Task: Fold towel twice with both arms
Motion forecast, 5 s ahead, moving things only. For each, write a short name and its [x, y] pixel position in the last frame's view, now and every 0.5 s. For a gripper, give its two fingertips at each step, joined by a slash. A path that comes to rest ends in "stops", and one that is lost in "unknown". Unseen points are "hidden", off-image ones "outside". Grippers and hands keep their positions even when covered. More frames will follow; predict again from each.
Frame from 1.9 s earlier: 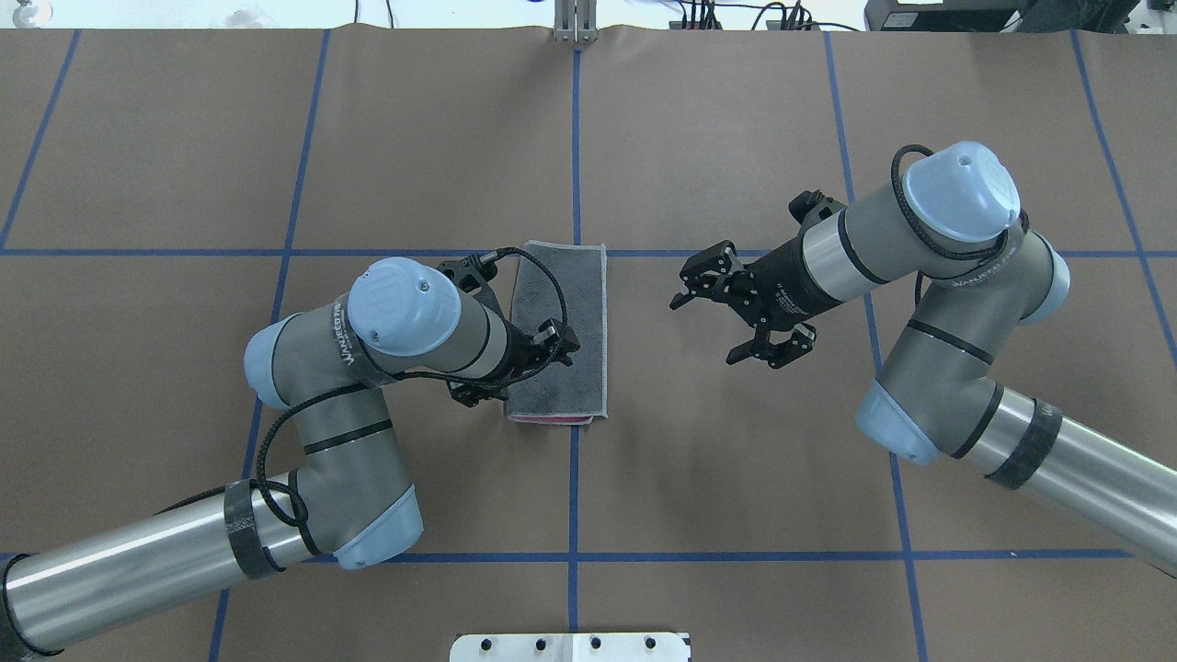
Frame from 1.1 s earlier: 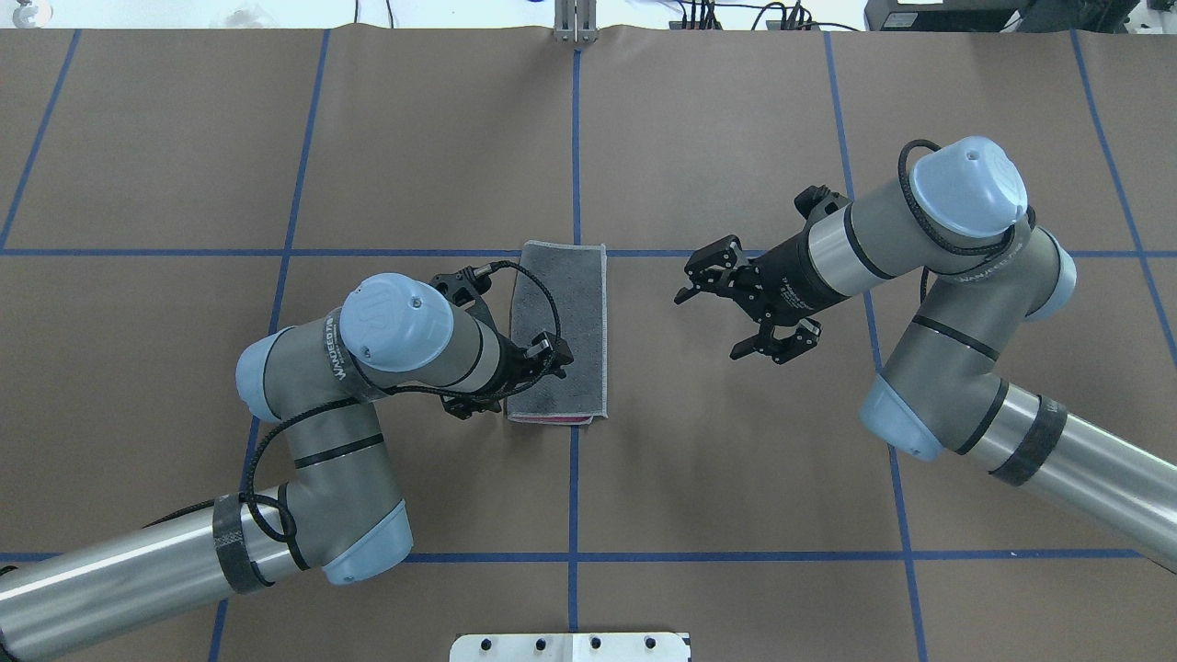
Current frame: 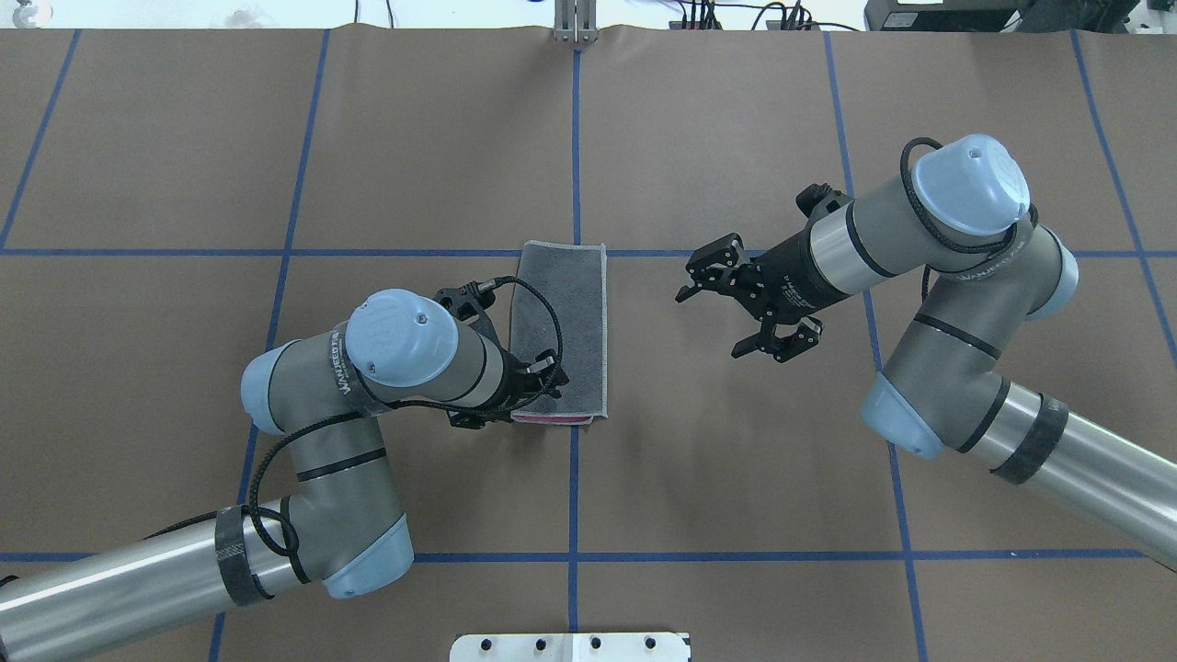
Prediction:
grey towel with pink lining: [557, 333] [562, 336] [563, 324] [564, 306] [555, 292] [556, 289] stops
robot's left gripper: [522, 412]/[551, 397] [550, 404]/[551, 404] [565, 360]/[566, 359] [558, 281]/[559, 280] [538, 261]/[540, 260] [538, 260]/[540, 259] [548, 257]/[549, 256] [533, 263]/[562, 238] [518, 258]/[566, 214] [528, 256]/[575, 212] [543, 254]/[590, 210]
robot's right gripper: [683, 299]/[734, 349] [686, 297]/[737, 347] [694, 295]/[744, 346] [695, 291]/[745, 342] [699, 283]/[749, 334] [701, 280]/[750, 332] stops

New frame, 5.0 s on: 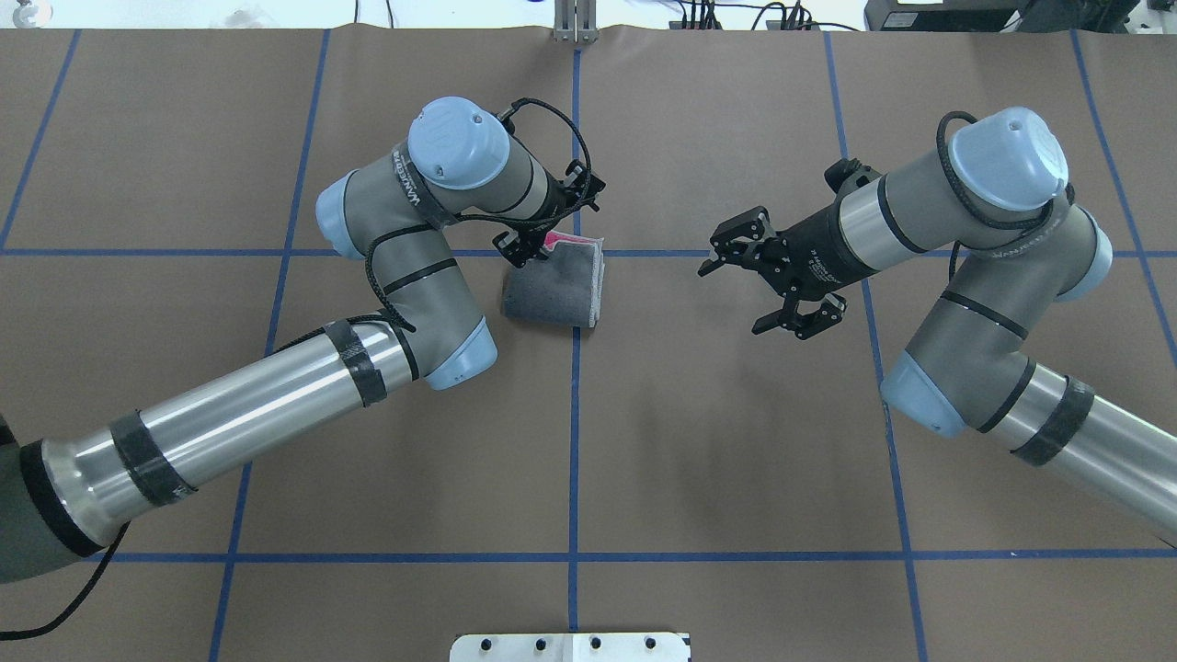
robot's left gripper: [544, 254]/[590, 210] [540, 255]/[585, 212] [535, 248]/[580, 205] [525, 234]/[568, 191] [505, 203]/[549, 159] [438, 129]/[487, 81] [297, 111]/[356, 74] [76, 74]/[159, 72] outside/[7, 65] outside outside
robot's right gripper: [704, 273]/[754, 326] [706, 272]/[755, 324] [706, 271]/[756, 324] [706, 272]/[755, 324] [710, 266]/[759, 318] [767, 217]/[815, 269] [902, 209]/[961, 238] [1077, 190]/[1153, 192] outside outside outside

